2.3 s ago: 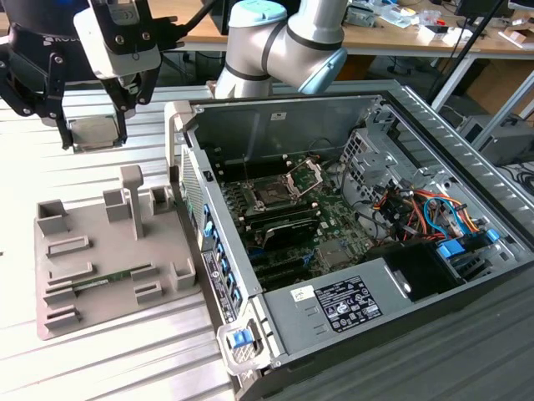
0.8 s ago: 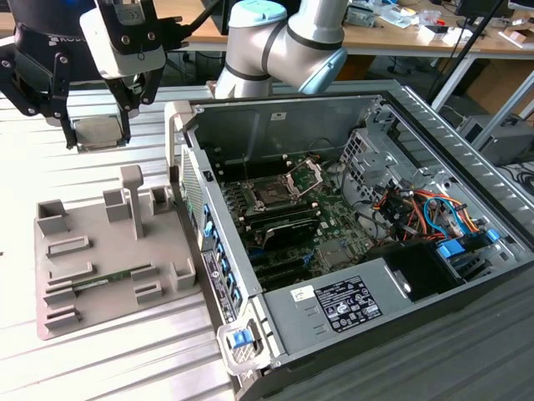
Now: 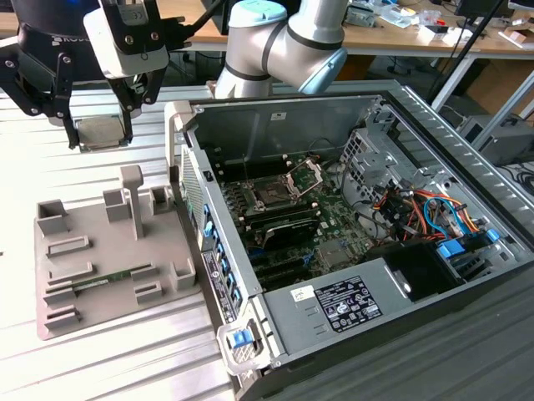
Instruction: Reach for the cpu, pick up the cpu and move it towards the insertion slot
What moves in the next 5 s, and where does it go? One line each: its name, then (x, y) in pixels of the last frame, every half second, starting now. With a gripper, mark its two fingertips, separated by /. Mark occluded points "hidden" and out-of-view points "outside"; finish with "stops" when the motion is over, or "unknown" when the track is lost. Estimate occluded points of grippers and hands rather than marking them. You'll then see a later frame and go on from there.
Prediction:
square silver CPU: (100, 133) (101, 133) (103, 132) (104, 132) (105, 132) (106, 132) (108, 132) (109, 132) stops
gripper: (123, 135)/(77, 142) (124, 135)/(78, 142) (125, 135)/(79, 142) (126, 135)/(81, 142) (128, 135)/(82, 141) (129, 135)/(83, 141) (130, 135)/(85, 141) (131, 135)/(86, 141) stops

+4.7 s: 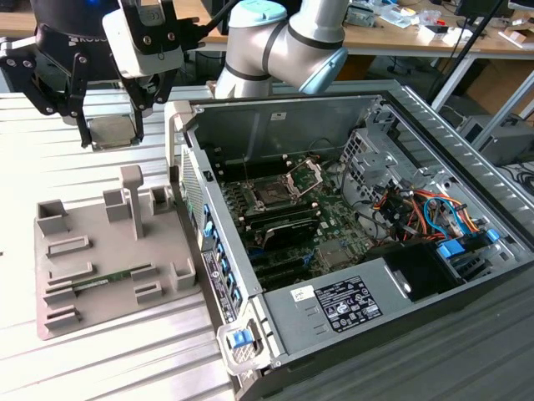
square silver CPU: (112, 131) (113, 131) (115, 131) (116, 131) (117, 131) (119, 131) (119, 131) stops
gripper: (134, 134)/(89, 141) (135, 134)/(90, 141) (137, 134)/(92, 140) (138, 134)/(93, 140) (139, 134)/(95, 140) (140, 134)/(96, 140) (141, 134)/(97, 140) stops

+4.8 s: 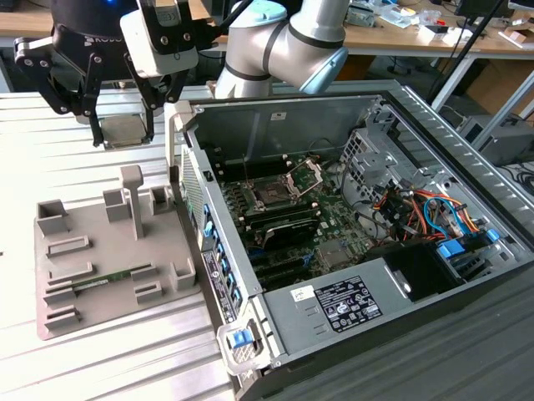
square silver CPU: (123, 131) (124, 131) (125, 130) (126, 130) (127, 130) (128, 130) (129, 130) (131, 130) stops
gripper: (144, 133)/(101, 140) (145, 133)/(101, 140) (146, 133)/(102, 139) (147, 133)/(103, 139) (148, 133)/(104, 139) (149, 133)/(106, 139) (150, 133)/(107, 139) stops

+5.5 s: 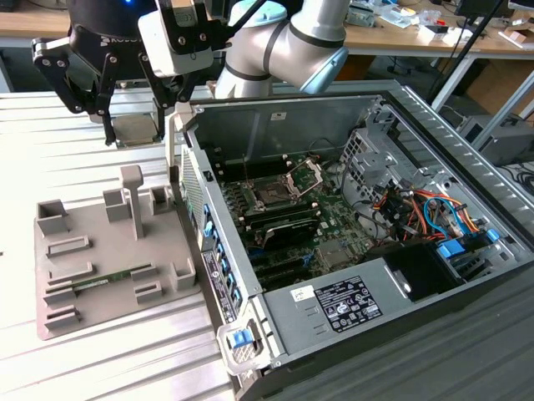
square silver CPU: (135, 129) (136, 129) (137, 129) (138, 129) (139, 129) (140, 129) (141, 129) (142, 129) stops
gripper: (155, 133)/(112, 139) (156, 132)/(113, 138) (157, 132)/(114, 138) (158, 132)/(115, 138) (159, 132)/(116, 138) (160, 132)/(117, 138) (161, 132)/(119, 138) (162, 132)/(120, 138) stops

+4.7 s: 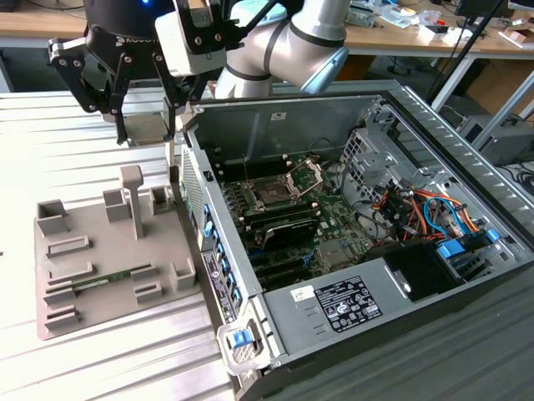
square silver CPU: (145, 129) (147, 128) (148, 128) (150, 128) (151, 128) (153, 128) (154, 128) (156, 128) (158, 127) stops
gripper: (165, 132)/(124, 137) (166, 131)/(125, 137) (168, 131)/(126, 137) (169, 131)/(128, 137) (171, 131)/(129, 137) (173, 131)/(131, 137) (174, 131)/(133, 137) (175, 131)/(134, 136) (177, 131)/(136, 136) stops

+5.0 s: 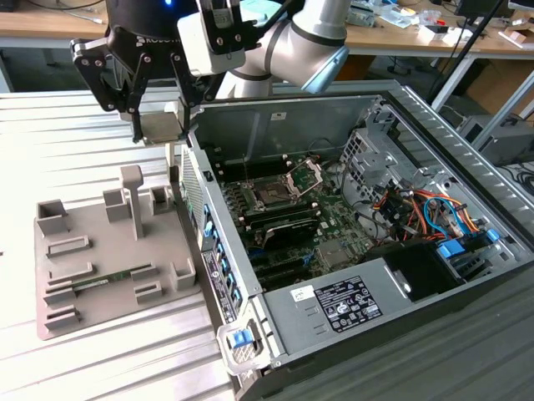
square silver CPU: (161, 127) (164, 127) (166, 127) (169, 127) (172, 127) (175, 127) (178, 126) (181, 126) (185, 125) (193, 125) (198, 124)
gripper: (179, 130)/(139, 136) (181, 130)/(141, 136) (184, 130)/(144, 136) (187, 130)/(147, 135) (191, 129)/(152, 135) (194, 129)/(154, 135) (196, 129)/(157, 134) (198, 129)/(160, 134) (201, 128)/(163, 134) (213, 127)/(175, 133) (215, 127)/(178, 133)

